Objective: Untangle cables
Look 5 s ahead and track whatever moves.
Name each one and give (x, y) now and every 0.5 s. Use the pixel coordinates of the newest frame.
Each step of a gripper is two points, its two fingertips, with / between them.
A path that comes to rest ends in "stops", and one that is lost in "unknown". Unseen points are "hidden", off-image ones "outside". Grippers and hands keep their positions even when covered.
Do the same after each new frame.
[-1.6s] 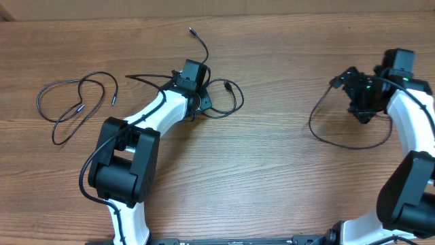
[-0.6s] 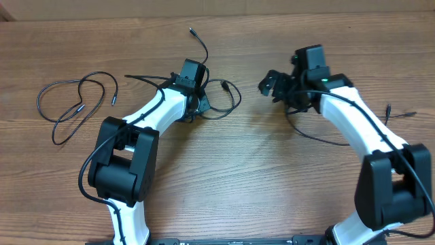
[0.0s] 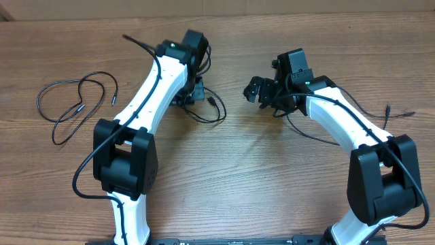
coiled black USB cable: (204, 94) (164, 92) (125, 89) (99, 81) (83, 68) (100, 77) (114, 84) stops
black cable with silver plugs: (76, 103) (76, 103) (76, 103) (72, 103) (66, 103) (63, 104) stops
robot's left gripper: (184, 102)/(184, 102) (143, 82)/(143, 82) (104, 99)/(104, 99) (81, 105)/(81, 105) (57, 45)/(57, 45) (52, 16)/(52, 16) (85, 68)/(88, 66) (135, 66)/(153, 57) (207, 61)/(233, 61) (262, 79)/(291, 90) (273, 99)/(282, 103)
robot's right gripper: (245, 93)/(271, 100) (232, 101)/(257, 106) (217, 112)/(242, 114) (214, 114)/(240, 115) (215, 114)/(241, 115) (216, 113)/(242, 114) (217, 113)/(243, 114) (237, 88)/(263, 93) (314, 84)/(337, 107) (326, 84)/(347, 109) (326, 84)/(347, 109)

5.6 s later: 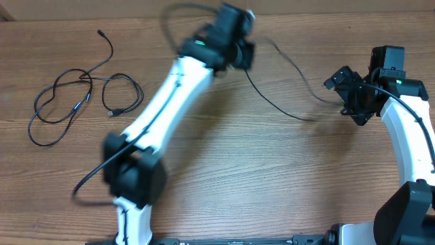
thin black cable: (288, 86) (225, 88) (162, 90) (99, 93) stops
robot's left gripper: (244, 51)/(244, 51) (151, 7)/(151, 7) (64, 50)/(64, 50) (51, 81)/(76, 54) (60, 86)/(86, 59) stops
robot's right gripper: (326, 84)/(347, 109) (326, 84)/(347, 109) (326, 84)/(347, 109) (326, 84)/(347, 109) (326, 84)/(347, 109) (326, 84)/(347, 109) (336, 74)/(358, 100) (366, 73)/(389, 98) (367, 95)/(391, 118) (362, 150)/(389, 159) (363, 152)/(388, 153)

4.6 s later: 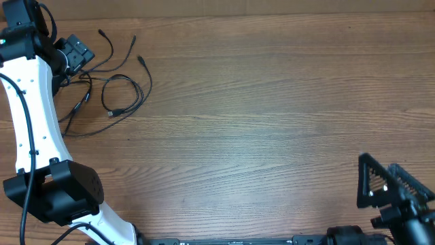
robot's left gripper: (60, 86)/(86, 59) (60, 86)/(86, 59) (60, 86)/(86, 59) (60, 86)/(86, 59) (60, 86)/(86, 59) (60, 86)/(86, 59) (61, 86)/(86, 59) (61, 86)/(86, 59) (49, 93)/(80, 64) (61, 101)/(91, 76) (94, 92)/(125, 81)
robot's right gripper: (365, 157)/(391, 165) (368, 149)/(392, 145) (362, 149)/(394, 131) (337, 130)/(365, 128) (319, 135)/(350, 138) stops

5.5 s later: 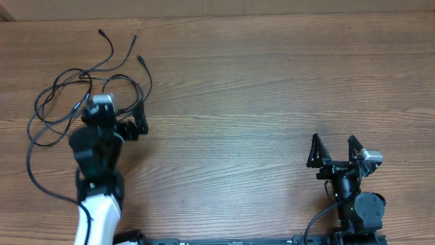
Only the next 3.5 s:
robot's left gripper: (108, 104)/(142, 103) (117, 143)/(149, 138) (119, 159)/(150, 152) (113, 146)/(149, 143) stops

